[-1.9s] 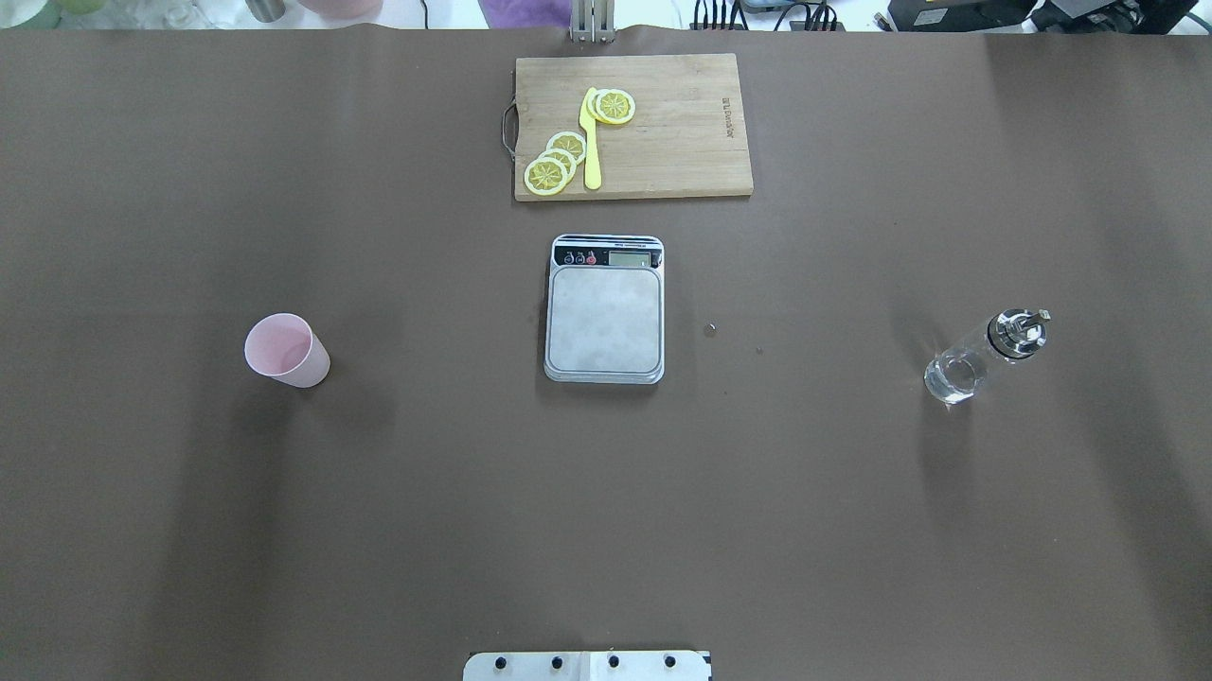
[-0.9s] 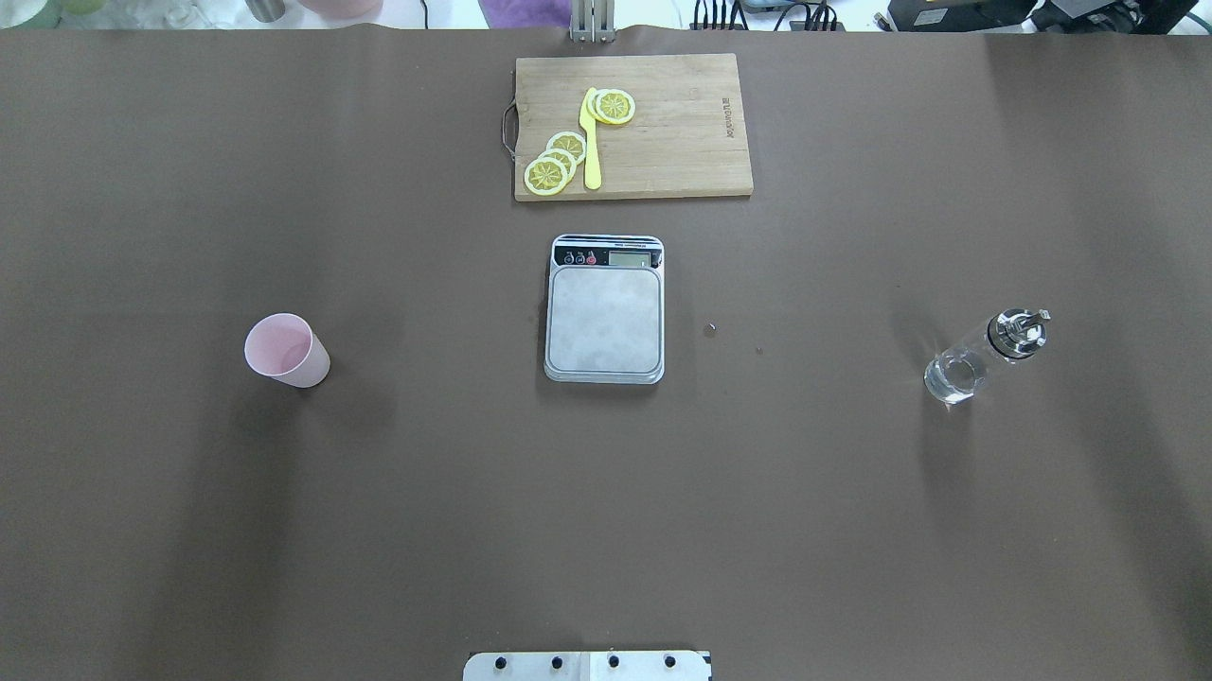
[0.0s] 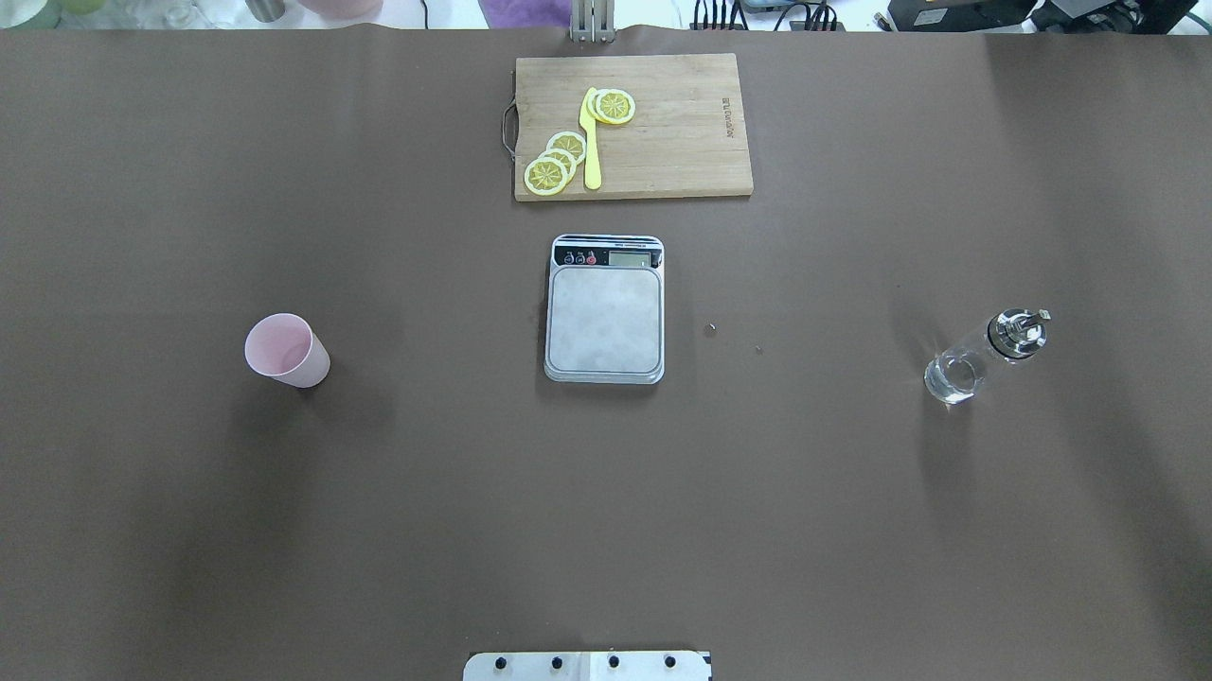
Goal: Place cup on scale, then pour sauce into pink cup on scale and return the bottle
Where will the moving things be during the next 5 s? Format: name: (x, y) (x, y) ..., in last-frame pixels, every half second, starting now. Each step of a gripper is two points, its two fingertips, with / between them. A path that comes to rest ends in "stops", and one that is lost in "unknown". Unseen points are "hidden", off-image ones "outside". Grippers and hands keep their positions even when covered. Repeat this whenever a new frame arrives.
pink plastic cup: (288, 350) (288, 350) (288, 350) (288, 350) (288, 350) (288, 350) (288, 350) (288, 350) (288, 350) (295, 347) (310, 329)
left gripper: outside outside outside outside outside (198, 314)/(199, 320) (262, 317)/(262, 324) (278, 330)/(271, 338) (277, 339)/(264, 345) (264, 339)/(259, 343) (280, 322)/(274, 326)

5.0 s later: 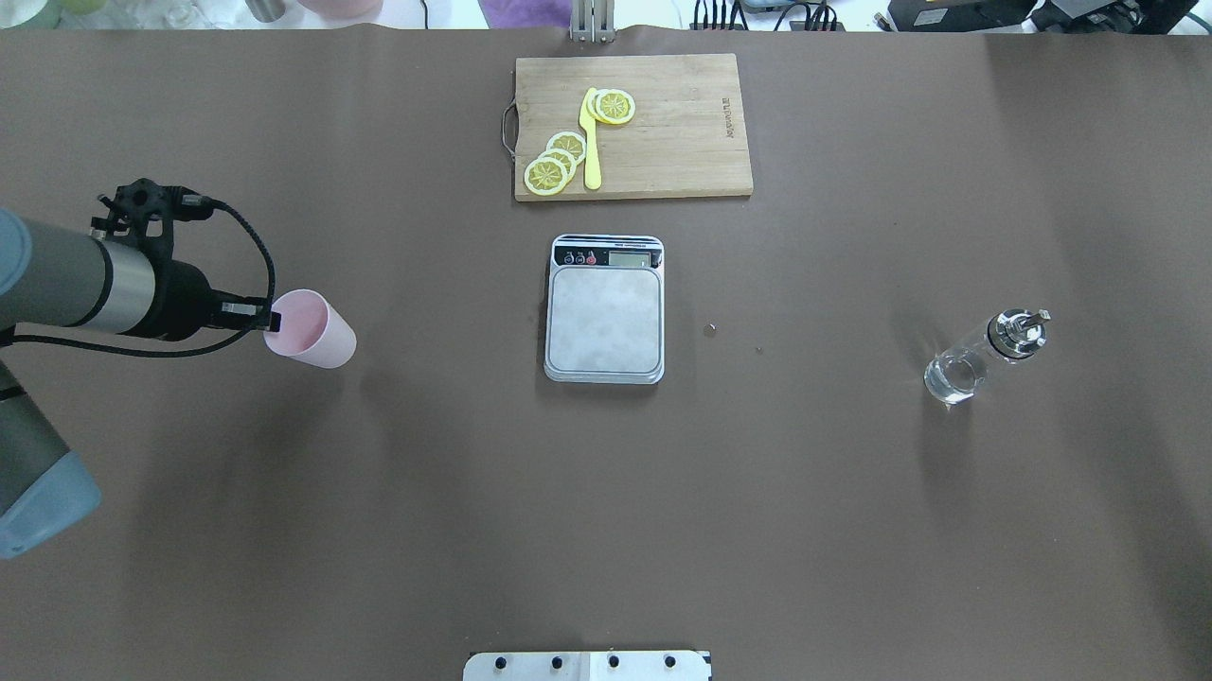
pink plastic cup: (311, 329) (411, 286) (529, 289) (586, 283) (602, 282) (603, 284) stops
left gripper: (280, 322)/(275, 325) (395, 271)/(387, 279) (521, 266)/(512, 276) (581, 262)/(571, 272) (599, 261)/(589, 271) (600, 263)/(590, 273) (601, 266)/(592, 275) (605, 268)/(593, 278) (621, 268)/(596, 284) (643, 258)/(609, 276) (567, 238)/(538, 256)

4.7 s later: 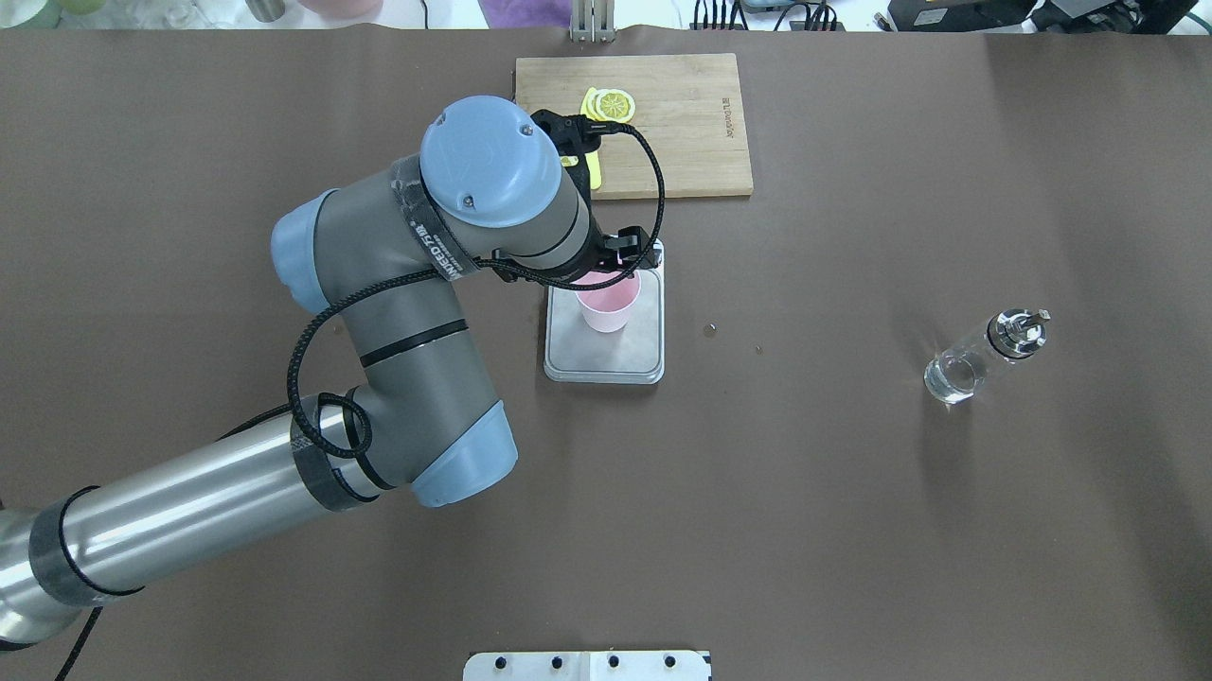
left gripper: (651, 252)/(617, 267) (492, 227)/(467, 247) (350, 204)/(333, 229) outside outside outside outside outside outside outside outside
right gripper: outside outside outside outside (1179, 370)/(1194, 362) (1102, 402)/(1136, 396) (1051, 420)/(1106, 413) (1018, 427)/(1096, 411) (983, 418)/(1062, 403) (953, 408)/(1030, 394) (930, 397)/(1007, 380)

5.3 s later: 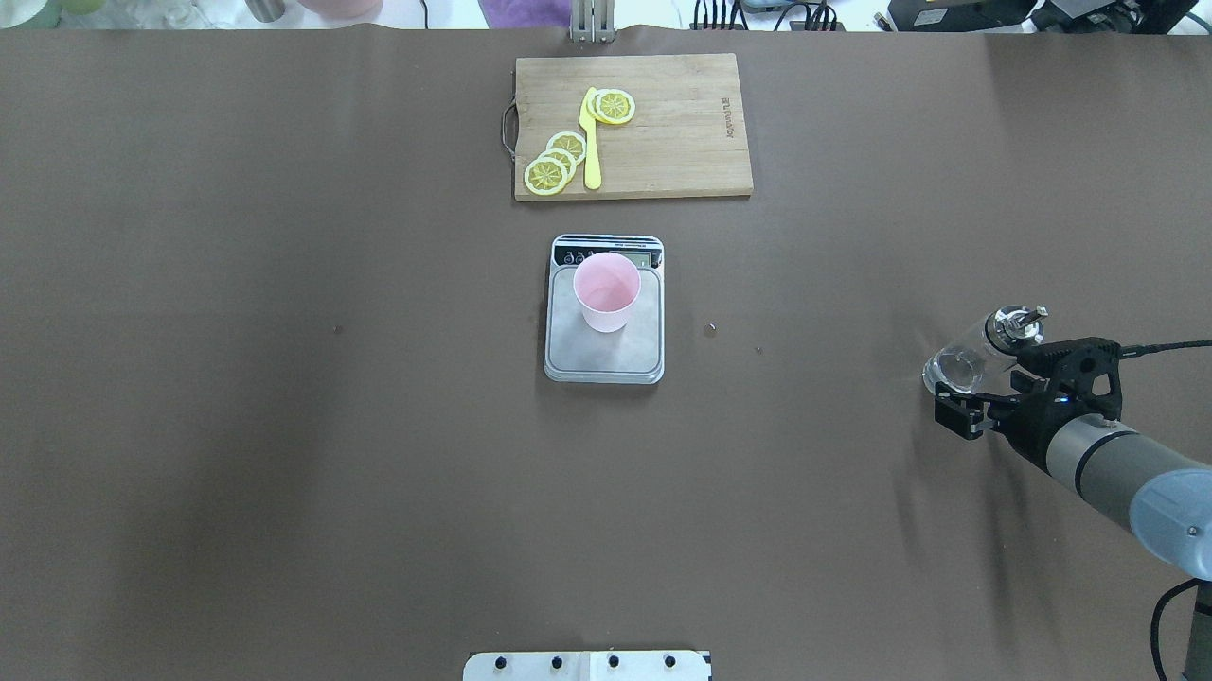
clear glass bottle with metal spout: (981, 354) (981, 354) (981, 354) (981, 354) (981, 353) (980, 349) (979, 345) (979, 339) (979, 334) (982, 319) (987, 313)
right gripper: (939, 393)/(1017, 376) (941, 392)/(1019, 375) (937, 391)/(1014, 374) (932, 390)/(1009, 373) (928, 385)/(1004, 370) (921, 374)/(997, 356) (919, 364)/(993, 344) (926, 349)/(1000, 333) (935, 336)/(995, 328) (937, 318)/(996, 313) (941, 312)/(1000, 308)

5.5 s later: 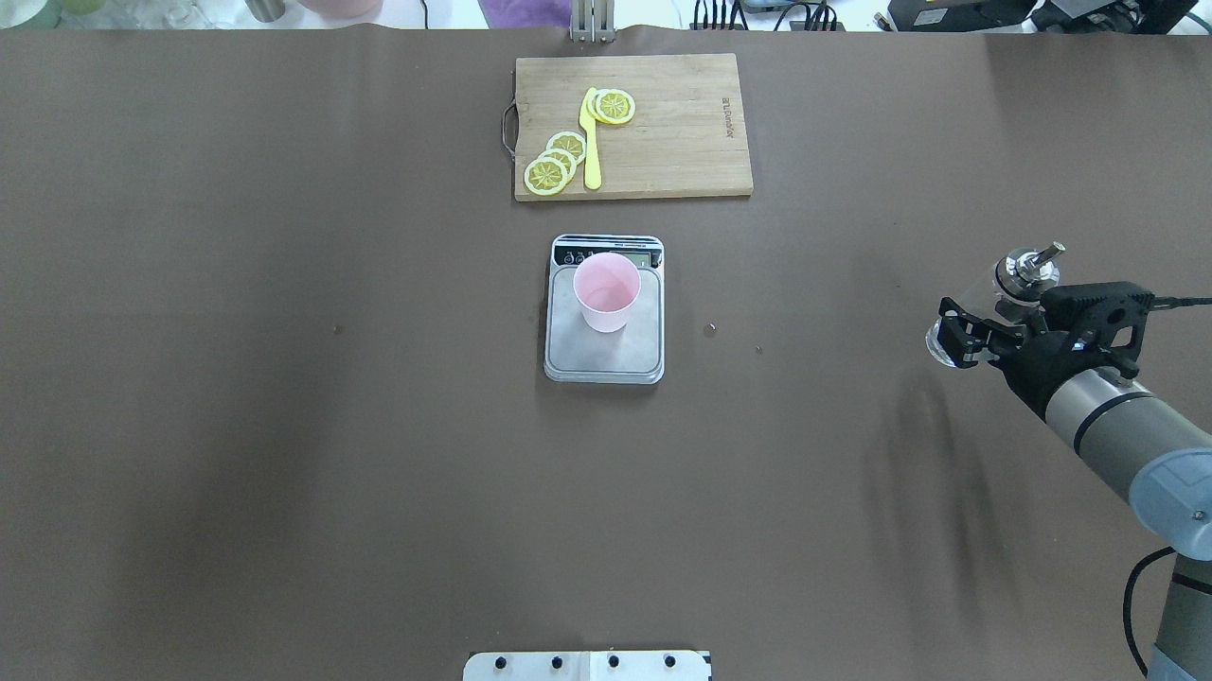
clear glass bottle with metal spout: (992, 308) (982, 305) (975, 306) (971, 306) (951, 300) (888, 267) (839, 259) (802, 260) (787, 261) stops
right gripper: (945, 308)/(1006, 305) (932, 305)/(993, 301) (926, 309)/(986, 303) (922, 311)/(982, 302) (903, 310)/(964, 295) (848, 290)/(911, 269) (817, 273)/(879, 262) (790, 267)/(847, 257) (776, 269)/(825, 252) (780, 267)/(823, 246) (776, 269)/(814, 248)

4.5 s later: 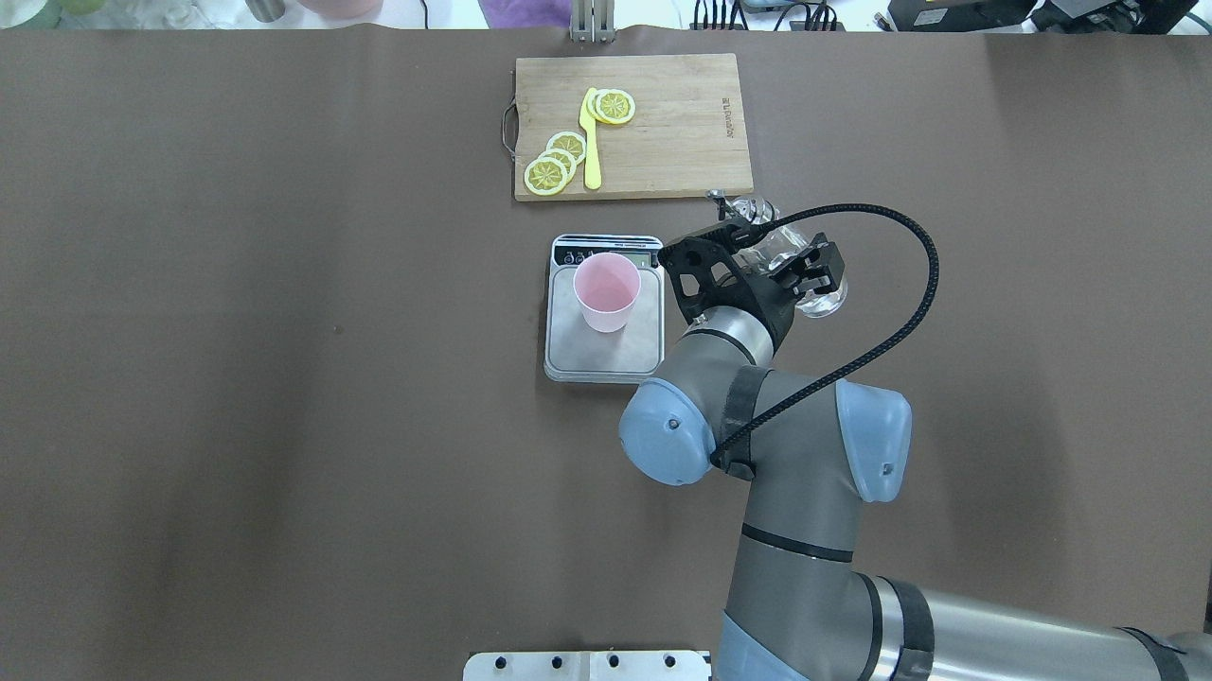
clear glass bottle with metal spout: (786, 257) (779, 257) (789, 260) (782, 262) (761, 264) (761, 270) (769, 273) (776, 274) (765, 273) stops
right gripper: (780, 267)/(824, 246) (777, 268)/(815, 248) (793, 272)/(827, 252) (791, 274)/(820, 252) (774, 273)/(797, 250) (776, 276)/(797, 253) (784, 278)/(805, 254) (791, 278)/(812, 253) (779, 276)/(798, 250) stops

